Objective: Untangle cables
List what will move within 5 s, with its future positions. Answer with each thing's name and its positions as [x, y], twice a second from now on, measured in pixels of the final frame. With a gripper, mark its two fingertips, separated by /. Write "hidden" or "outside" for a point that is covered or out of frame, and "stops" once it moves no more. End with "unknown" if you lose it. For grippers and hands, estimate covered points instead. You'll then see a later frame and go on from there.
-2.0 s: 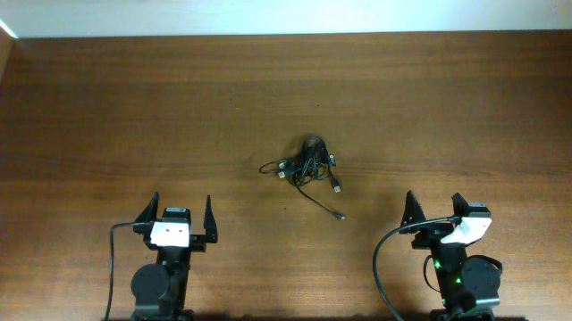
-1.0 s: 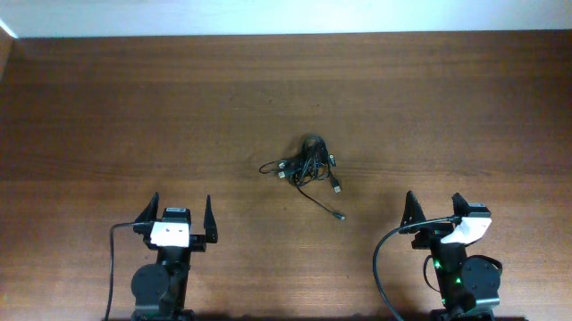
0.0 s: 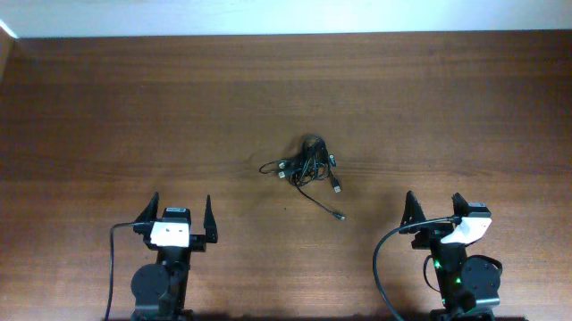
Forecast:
black cable bundle: [309, 166] [309, 166] [309, 166] [309, 166] [309, 166] [309, 166] [309, 166] [309, 166] [309, 166] [309, 166] [307, 134]
robot's left gripper: [158, 195]/[207, 197] [158, 195]/[207, 197] [158, 195]/[207, 197] [158, 195]/[207, 197] [158, 195]/[207, 197] [159, 166]/[211, 175] [193, 115]/[236, 129] [216, 119]/[256, 132] [283, 139]/[295, 148] [285, 164]/[291, 169] [301, 113]/[301, 113]
robot's right gripper: [411, 193]/[454, 195] [411, 193]/[454, 195] [411, 193]/[454, 195] [411, 193]/[454, 195] [411, 193]/[454, 195] [411, 193]/[453, 195] [400, 201]/[442, 199] [400, 149]/[447, 155] [388, 149]/[431, 154] [385, 149]/[428, 154] [373, 135]/[407, 143]

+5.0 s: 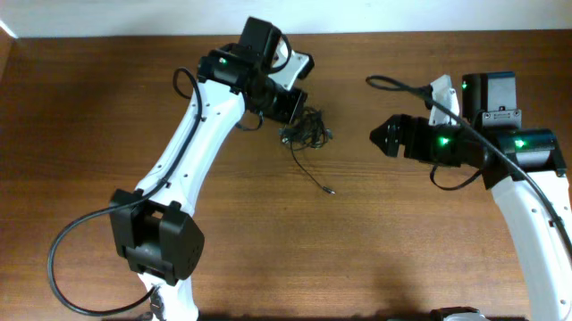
black cable bundle: [307, 134] [317, 125] [301, 159] [298, 136] [320, 141] [333, 173] [341, 183] [344, 187] [344, 187] [325, 158] [325, 150]
robot's left gripper: [301, 113]/[301, 113] [315, 83]/[315, 83] [315, 67]/[315, 67] [315, 37]/[315, 37] [279, 58]/[279, 58] [206, 120]/[206, 120] [228, 125]/[249, 126] [323, 154]/[336, 163] [337, 179]/[337, 179] [354, 109]/[354, 109] [349, 92]/[349, 92]
robot's right gripper: [373, 135]/[407, 143] [336, 127]/[365, 138] [336, 119]/[359, 128] [311, 140]/[327, 146] [330, 158]/[331, 158] [412, 159]/[412, 159] [417, 168]/[425, 171] [424, 155]/[465, 175] [423, 156]/[464, 175] [381, 137]/[402, 147] [368, 125]/[389, 128]

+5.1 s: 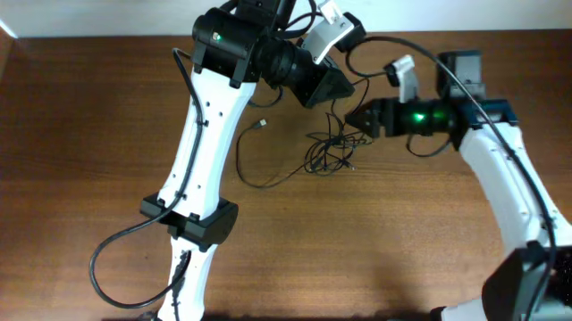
black cable bundle: [325, 150] [319, 151] [313, 152] [307, 153] [328, 162] [379, 167] [370, 176] [369, 178] [354, 162] [304, 120] [344, 171]
robot's left gripper: [352, 91]/[352, 91] [331, 89]/[331, 89] [325, 86]/[325, 86] [327, 81]/[327, 81] [293, 79]/[293, 79] [236, 94]/[275, 100] [279, 78]/[302, 98] [352, 133]/[356, 158] [341, 113]/[341, 113] [207, 66]/[207, 66] [203, 117]/[242, 117]
robot's right gripper: [350, 117]/[370, 115] [410, 49]/[410, 49] [342, 132]/[359, 141] [325, 128]/[341, 138] [333, 155]/[333, 155] [402, 129]/[402, 129] [396, 135]/[397, 135] [396, 138]/[397, 138] [391, 138]/[391, 138] [404, 143]/[404, 143] [413, 148]/[413, 148]

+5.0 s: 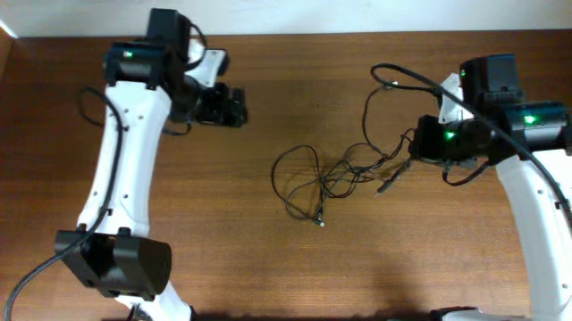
black cable bundle: [344, 171] [360, 189] [357, 167] [352, 144] [343, 121] [299, 115] [240, 112] [217, 125] [213, 128] [213, 129] [246, 121]
robot's left gripper: [203, 117]/[242, 117] [326, 141]/[346, 155] [350, 191]/[360, 200] [357, 106]/[357, 106] [356, 94]/[356, 94] [261, 84]/[261, 84] [214, 71]/[219, 72] [235, 74]/[263, 84] [201, 109]/[223, 116] [217, 120]/[222, 122] [288, 41]/[288, 41]
robot's right gripper: [413, 148]/[413, 148] [458, 143]/[498, 168] [457, 145]/[499, 169] [388, 120]/[416, 129] [355, 84]/[366, 91] [387, 153]/[387, 154] [435, 164]/[435, 164] [406, 157]/[406, 157] [389, 147]/[417, 155] [389, 147]/[417, 155] [386, 140]/[414, 148]

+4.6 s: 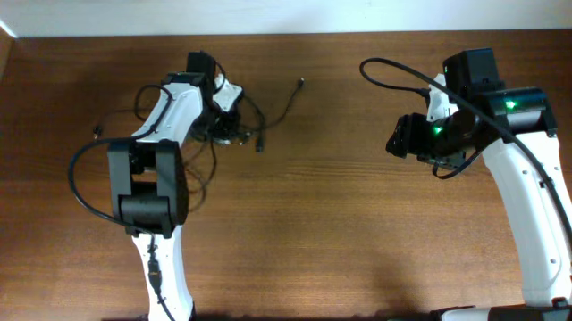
black cable bundle: [213, 129] [254, 119] [288, 111] [292, 110] [294, 109] [286, 110] [287, 118] [311, 140] [324, 156] [331, 154] [300, 121]
robot's left gripper: [227, 131]/[228, 131] [288, 30]/[288, 30] [296, 30]/[296, 30] [299, 24]/[299, 24] [300, 18]/[300, 18] [300, 26]/[300, 26] [301, 30]/[301, 30] [229, 75]/[229, 75] [330, 102]/[334, 112] [344, 114]/[344, 114] [286, 85]/[286, 85]
robot's right gripper: [389, 147]/[417, 155] [378, 129]/[405, 136] [321, 108]/[345, 110] [306, 93]/[324, 96] [293, 80]/[307, 83] [296, 79]/[310, 81] [294, 113]/[294, 113] [343, 128]/[344, 128] [337, 132]/[337, 132] [331, 133]/[331, 133] [443, 137]/[454, 140]

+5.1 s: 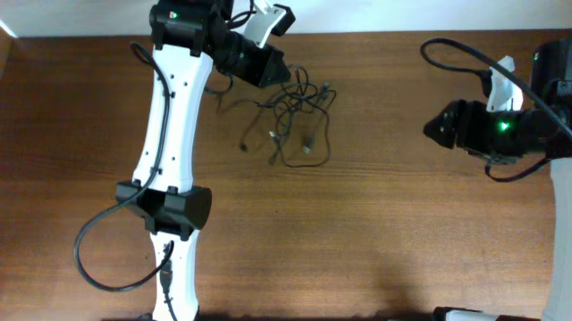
black cable bundle: [291, 112] [307, 98] [323, 84] [318, 104] [313, 122] [343, 103] [330, 136] [318, 134] stops
robot's left gripper: [288, 77]/[288, 77] [306, 71]/[306, 71] [313, 70]/[313, 70] [284, 73]/[284, 73] [304, 71]/[304, 71] [252, 62]/[252, 62] [228, 60]/[264, 70] [268, 82]/[299, 98] [304, 105]/[322, 113] [310, 127]/[324, 133] [312, 119]/[326, 126]
robot's right gripper: [425, 129]/[457, 140] [323, 82]/[347, 82] [327, 45]/[348, 48] [384, 55]/[399, 66] [318, 91]/[339, 97] [372, 96]/[372, 96] [381, 112]/[381, 112] [354, 128]/[388, 135] [406, 121]/[444, 135] [404, 131]/[441, 146] [403, 131]/[441, 144]

